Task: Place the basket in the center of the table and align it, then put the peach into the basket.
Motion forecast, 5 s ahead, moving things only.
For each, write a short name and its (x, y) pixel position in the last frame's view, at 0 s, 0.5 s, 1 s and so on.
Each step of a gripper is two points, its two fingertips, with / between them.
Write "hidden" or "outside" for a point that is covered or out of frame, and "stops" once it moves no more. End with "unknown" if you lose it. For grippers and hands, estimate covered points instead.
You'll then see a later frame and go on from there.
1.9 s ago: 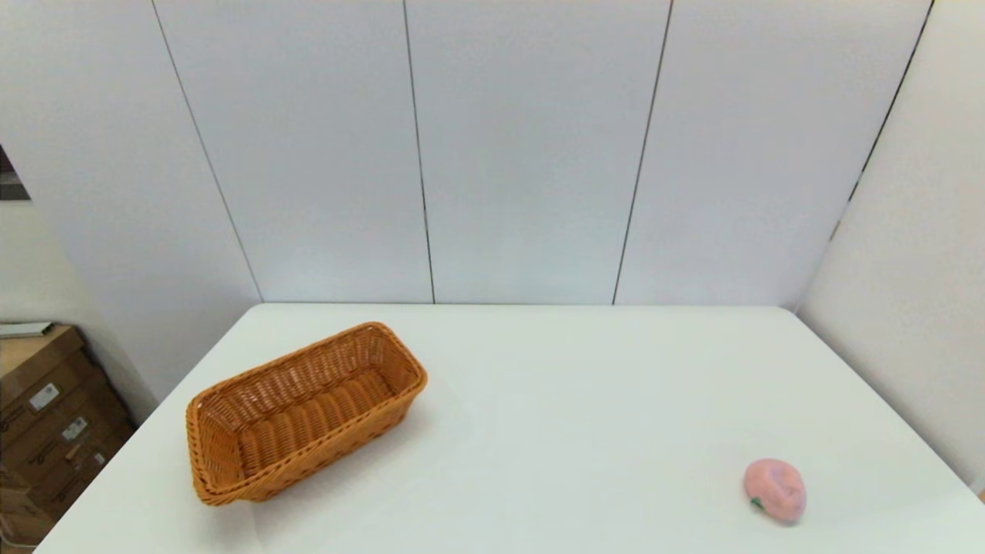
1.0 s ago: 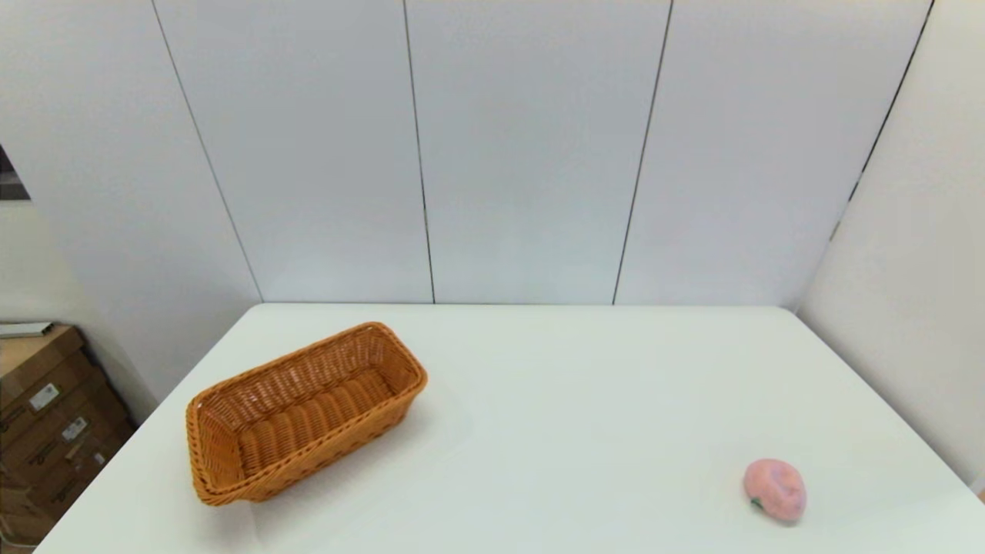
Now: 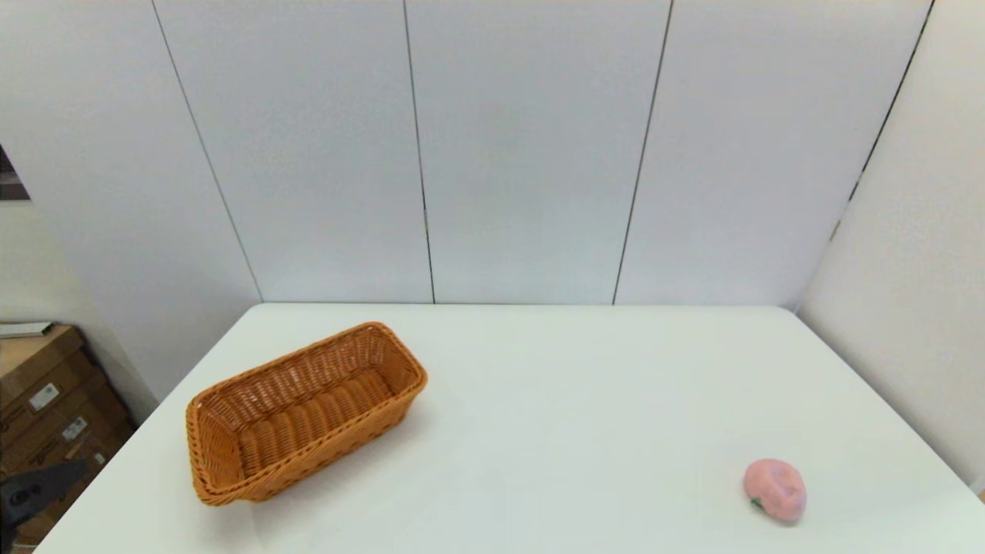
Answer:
brown wicker basket: (303, 415) (303, 415) (303, 415) (303, 415) (302, 416) (299, 415) (310, 409) (373, 393) (444, 398) (504, 426) (520, 437)
left gripper: (85, 463)/(43, 552) (172, 449)/(98, 528) (229, 439)/(141, 510) (239, 434)/(160, 502) (235, 441)/(179, 491) (225, 447)/(196, 472) (227, 427)/(211, 440) (282, 398)/(266, 411) (354, 397)/(337, 408) (416, 413)/(401, 424) (433, 422)/(417, 433)

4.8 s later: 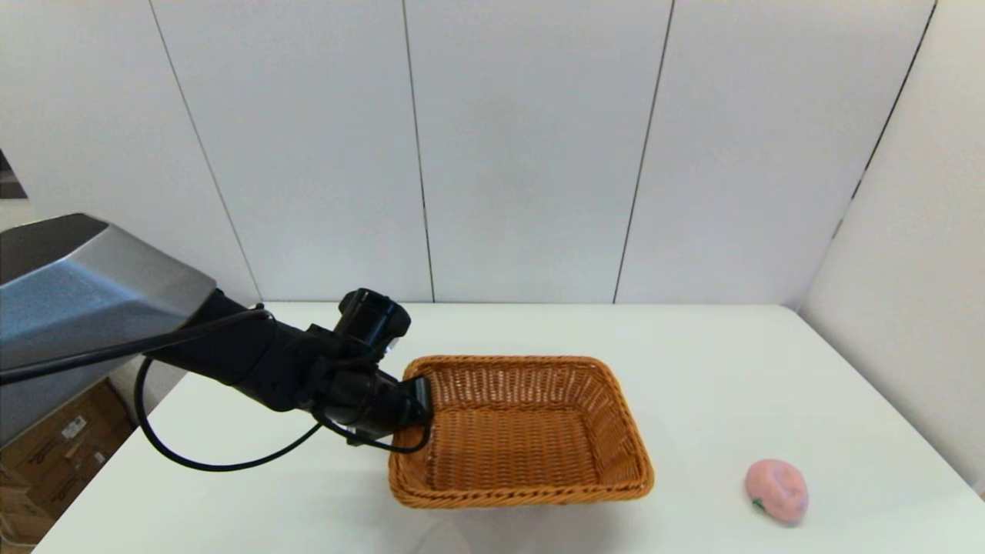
left gripper: (431, 420)/(416, 431) (436, 426)/(420, 437) (442, 429)/(421, 443) (450, 428)/(416, 449) (460, 422)/(405, 460) (452, 370)/(398, 411) (369, 342)/(311, 397) (225, 335)/(173, 408) (68, 392)/(23, 485) outside outside

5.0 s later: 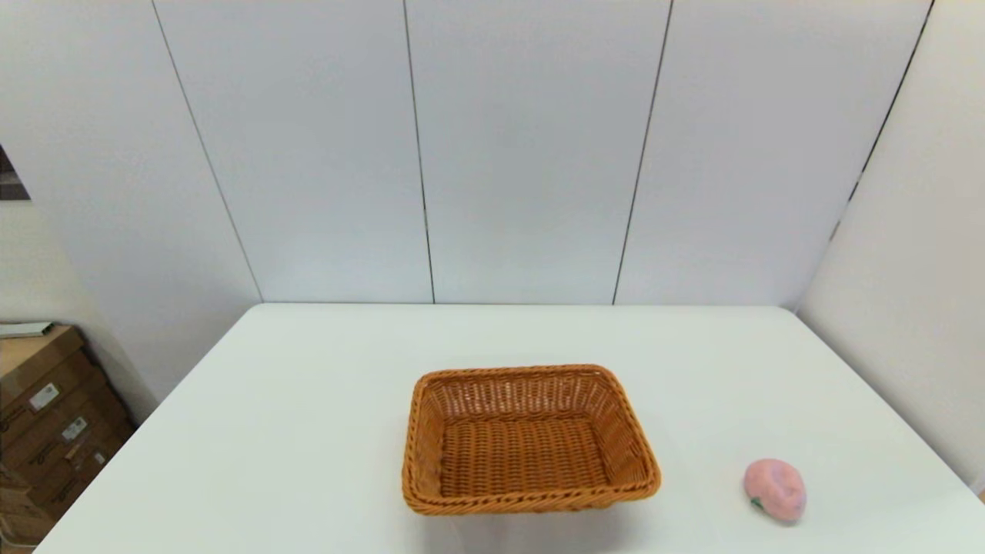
right gripper: outside outside outside outside outside outside (854, 505)/(949, 473) (803, 499)/(891, 468) (752, 493)/(833, 463) (734, 486)/(797, 462) (752, 473)/(789, 460)

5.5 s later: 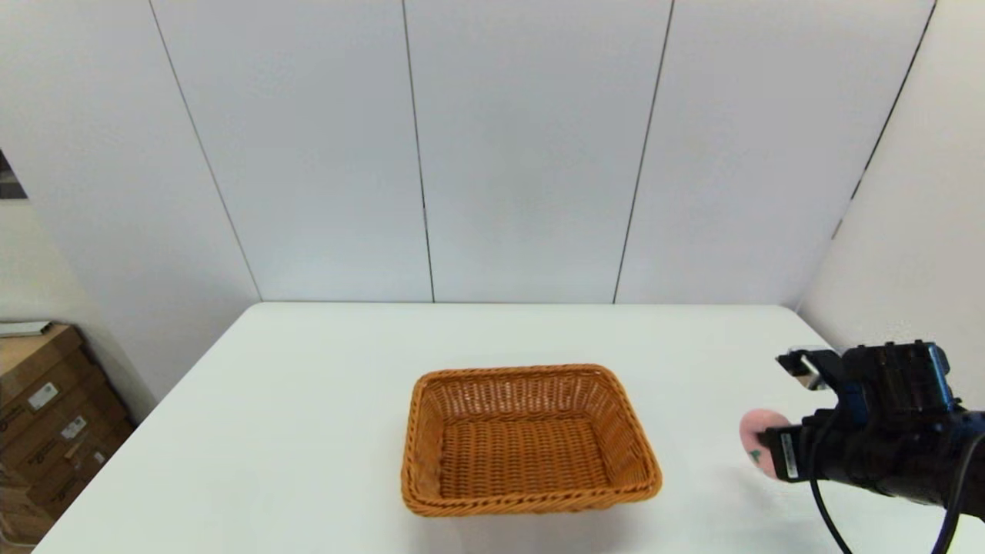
pink peach: (771, 442) (702, 436) (633, 431) (568, 427) (562, 432) (557, 438) stops
right gripper: (756, 437)/(794, 426) (683, 431)/(720, 415) (610, 424)/(646, 403) (549, 416)/(587, 390) (667, 374)/(734, 349) (784, 332)/(881, 308) outside outside outside outside outside

